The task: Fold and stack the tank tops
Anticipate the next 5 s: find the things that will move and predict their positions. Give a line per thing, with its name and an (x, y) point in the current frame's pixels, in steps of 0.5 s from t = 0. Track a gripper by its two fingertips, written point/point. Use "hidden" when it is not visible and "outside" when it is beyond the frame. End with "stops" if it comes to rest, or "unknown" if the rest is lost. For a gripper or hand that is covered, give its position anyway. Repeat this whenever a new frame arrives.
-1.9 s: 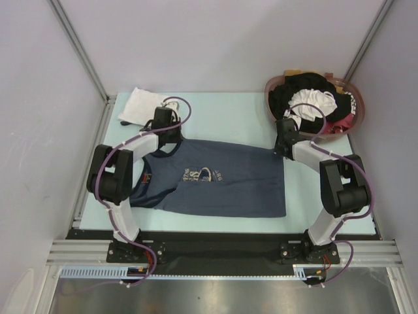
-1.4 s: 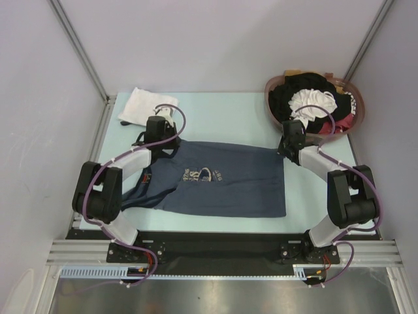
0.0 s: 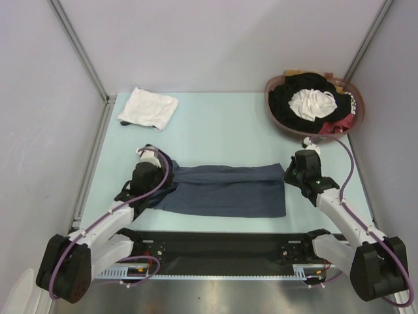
robot's left gripper: (172, 174)/(172, 174) (172, 181)/(172, 181) (160, 192)/(170, 186) (157, 188)/(172, 180) (162, 186)/(176, 180) (170, 185)/(177, 183) (174, 182)/(174, 182) (170, 195)/(179, 193) (159, 187)/(178, 181) (156, 187)/(176, 181) (164, 192)/(182, 185)
robot's right gripper: (286, 174)/(286, 174) (285, 186)/(285, 186) (282, 189)/(289, 193) (277, 181)/(286, 186) (273, 179)/(282, 184) (276, 188)/(284, 192) (283, 192)/(283, 192) (284, 193)/(285, 194) (281, 186)/(292, 194) (277, 178)/(286, 184) (280, 178)/(280, 178)

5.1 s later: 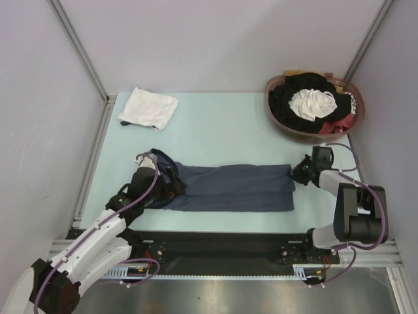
navy blue tank top: (216, 186) (226, 186) (232, 186) (233, 184) (234, 178) (234, 170) (229, 167) (225, 167) stops
robot's left gripper: (167, 191)/(185, 185) (177, 201)/(192, 193) (165, 211)/(178, 197) (161, 196)/(166, 188) (167, 165)/(167, 165) (184, 134)/(184, 134) (208, 116)/(208, 116) (208, 112)/(216, 105) (185, 102)/(199, 92) (189, 146)/(202, 139) (198, 150)/(208, 146)
robot's right gripper: (289, 174)/(289, 174) (305, 175)/(305, 175) (305, 176)/(305, 176) (305, 176)/(305, 176) (304, 177)/(304, 177) (279, 192)/(279, 192) (245, 211)/(245, 211) (238, 211)/(249, 215) (256, 175)/(267, 179) (237, 145)/(245, 148) (236, 140)/(240, 141)

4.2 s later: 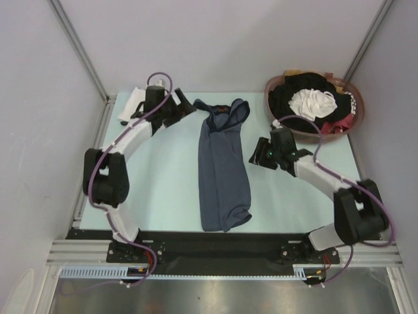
robot's left gripper: (180, 119)/(196, 110) (196, 150)/(206, 145) (203, 146)/(206, 144) (199, 133)/(207, 130) (186, 159)/(202, 154) (190, 210)/(205, 209) (203, 217)/(215, 215) (207, 217)/(211, 217) (200, 220)/(200, 220) (190, 219)/(205, 217) (194, 217)/(196, 216)
robot's right gripper: (250, 161)/(259, 163) (235, 143)/(241, 145) (238, 138)/(238, 138) (235, 126)/(241, 128) (239, 146)/(249, 147) (248, 203)/(258, 203) (249, 214)/(257, 215) (251, 215)/(251, 215) (247, 216)/(258, 217) (242, 216)/(250, 217) (242, 219)/(242, 219)

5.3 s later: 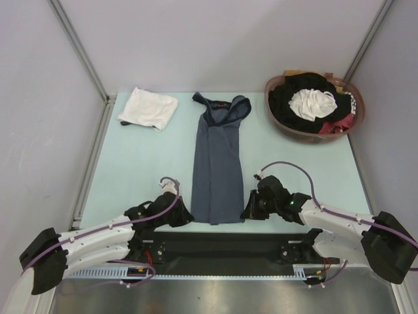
navy blue tank top: (219, 162) (218, 152) (219, 143) (219, 138) stops
robot's left gripper: (193, 218)/(193, 218) (190, 203)/(190, 203) (193, 176)/(193, 176) (194, 149)/(194, 149) (195, 135)/(195, 135) (190, 135)/(200, 131) (182, 151)/(196, 146) (188, 169)/(199, 167) (192, 165)/(200, 164) (194, 167)/(200, 166) (198, 167)/(198, 167)
robot's right gripper: (241, 217)/(241, 217) (239, 193)/(239, 193) (241, 170)/(241, 170) (236, 144)/(236, 144) (236, 131)/(236, 131) (231, 128)/(240, 131) (239, 144)/(250, 148) (236, 166)/(244, 168) (235, 166)/(241, 167) (237, 165)/(241, 166) (243, 167)/(243, 167)

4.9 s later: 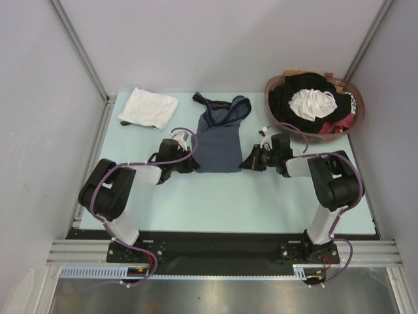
navy blue tank top: (219, 135) (221, 141) (224, 150) (224, 150) (224, 150) (224, 150) (224, 150) (224, 150) (224, 146) (224, 138) (223, 131)
robot's left gripper: (199, 166)/(199, 166) (198, 174)/(198, 174) (193, 189)/(201, 188) (193, 184)/(197, 183) (199, 189)/(201, 189) (182, 198)/(196, 193) (191, 194)/(201, 186) (196, 191)/(203, 185) (200, 187)/(202, 186) (197, 183)/(197, 183) (196, 133)/(196, 133)
robot's right gripper: (240, 166)/(240, 166) (245, 177)/(245, 177) (250, 193)/(254, 194) (245, 184)/(245, 184) (246, 190)/(246, 190) (246, 189)/(254, 192) (242, 186)/(248, 189) (244, 187)/(244, 187) (244, 186)/(244, 186) (242, 183)/(242, 183) (239, 132)/(239, 132)

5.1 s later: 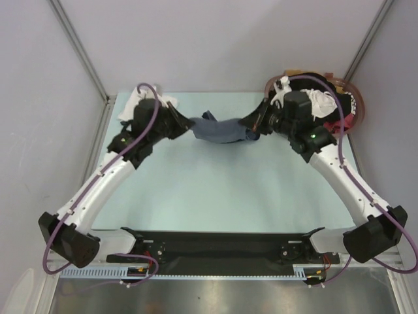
navy blue tank top: (223, 130) (219, 121) (215, 112) (214, 113) (214, 152) (212, 81) (223, 131) (230, 169) (233, 176) (232, 181) (232, 183)
robot's left gripper: (193, 123)/(193, 123) (179, 107)/(179, 107) (185, 88)/(185, 88) (181, 96)/(181, 96) (184, 86)/(184, 86) (186, 44)/(186, 44) (199, 157)/(199, 157) (204, 211)/(204, 211) (207, 216)/(207, 216) (198, 228)/(207, 225) (185, 221)/(200, 219)
robot's right gripper: (239, 122)/(239, 122) (248, 106)/(248, 106) (235, 87)/(235, 87) (242, 95)/(242, 95) (243, 86)/(243, 86) (242, 45)/(242, 45) (248, 146)/(248, 146) (261, 206)/(261, 206) (265, 218)/(265, 218) (266, 226)/(272, 230) (263, 207)/(271, 211)

